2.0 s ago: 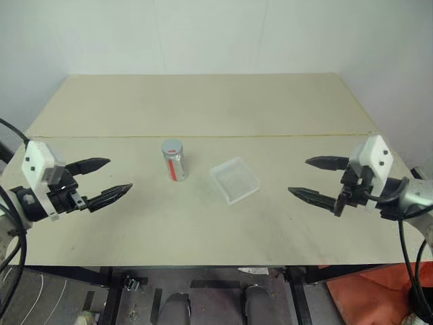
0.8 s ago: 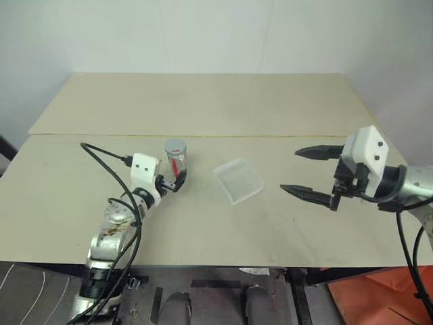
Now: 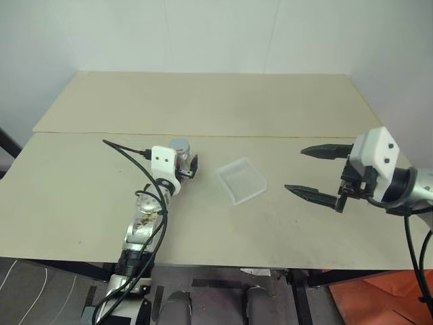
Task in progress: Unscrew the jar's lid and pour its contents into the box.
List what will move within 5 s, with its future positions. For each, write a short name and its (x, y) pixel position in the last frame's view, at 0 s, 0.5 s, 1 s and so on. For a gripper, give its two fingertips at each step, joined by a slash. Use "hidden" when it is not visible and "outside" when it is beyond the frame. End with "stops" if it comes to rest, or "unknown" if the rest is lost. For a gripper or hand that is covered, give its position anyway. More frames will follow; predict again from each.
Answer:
silver jar with red stripe: (177, 161) (183, 160) (183, 142) (211, 148) (222, 153) (219, 156) (216, 169) (211, 170) (199, 163) (198, 160) (198, 157)
gray lid with red mark: (175, 146) (182, 146) (179, 125) (210, 129) (222, 133) (219, 136) (215, 149) (209, 151) (197, 144) (196, 141) (195, 137)
left gripper: (197, 154)/(170, 151) (194, 152)/(173, 150) (198, 137)/(180, 129) (226, 152)/(218, 136) (237, 158)/(230, 141) (234, 162)/(227, 144) (229, 182)/(224, 161) (225, 183)/(219, 162) (214, 171)/(210, 152) (213, 168)/(208, 149) (213, 164)/(207, 146)
right gripper: (284, 186)/(300, 152) (283, 188)/(299, 154) (268, 171)/(285, 137) (215, 137)/(234, 107) (203, 139)/(221, 113) (203, 144)/(212, 122) (207, 165)/(198, 136) (213, 166)/(205, 136) (238, 151)/(243, 118) (235, 141)/(246, 113) (233, 131)/(249, 107)

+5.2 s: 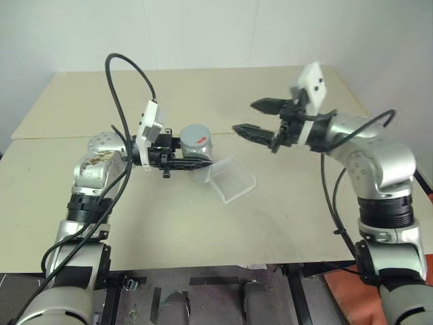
silver jar with red stripe: (198, 156) (202, 156) (208, 156) (204, 158) (199, 161) (211, 159) (208, 157) (201, 156) (200, 156) (203, 157) (204, 158)
gray lid with red mark: (195, 136) (200, 137) (206, 137) (203, 139) (196, 143) (209, 140) (206, 139) (199, 138) (197, 138) (200, 139) (202, 141)
left gripper: (213, 162)/(207, 145) (217, 162)/(211, 145) (223, 162)/(216, 145) (219, 165)/(213, 147) (214, 167)/(208, 150) (226, 165)/(219, 147) (222, 164)/(215, 147) (216, 162)/(209, 145) (215, 161)/(208, 144) (218, 164)/(211, 146) (219, 166)/(212, 147)
right gripper: (232, 127)/(250, 105) (216, 136)/(232, 112) (193, 143)/(208, 116) (196, 143)/(211, 115) (217, 136)/(233, 109) (192, 145)/(207, 113) (185, 145)/(201, 115) (195, 147)/(211, 118) (207, 153)/(221, 121) (198, 153)/(213, 122) (186, 155)/(201, 124)

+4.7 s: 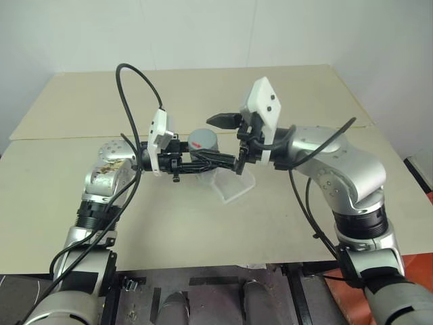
silver jar with red stripe: (204, 158) (204, 158) (194, 155) (184, 152) (188, 148) (219, 115) (243, 126) (223, 105) (179, 121) (172, 152) (172, 159)
gray lid with red mark: (202, 140) (202, 141) (243, 150) (285, 159) (297, 185) (300, 190) (300, 190) (300, 190) (293, 188) stops
small brown nut: hidden hidden hidden hidden hidden hidden (239, 182) (234, 188) (227, 188) stops
small brown nut: hidden hidden hidden hidden hidden hidden (246, 185) (246, 191) (239, 192) stops
left gripper: (219, 165)/(212, 147) (219, 166)/(212, 148) (209, 161)/(201, 144) (200, 156)/(189, 140) (203, 152)/(191, 137) (236, 114)/(224, 109) (259, 130)/(250, 125) (237, 98)/(225, 104) (192, 116)/(175, 114) (185, 146)/(165, 141) (179, 169)/(159, 156)
right gripper: (190, 152)/(206, 121) (183, 156)/(198, 127) (226, 158)/(242, 138) (269, 160)/(286, 150) (277, 178)/(301, 167) (259, 172)/(278, 155) (251, 176)/(267, 156) (252, 176)/(269, 155) (252, 174)/(270, 152) (248, 183)/(265, 160) (248, 190)/(264, 167)

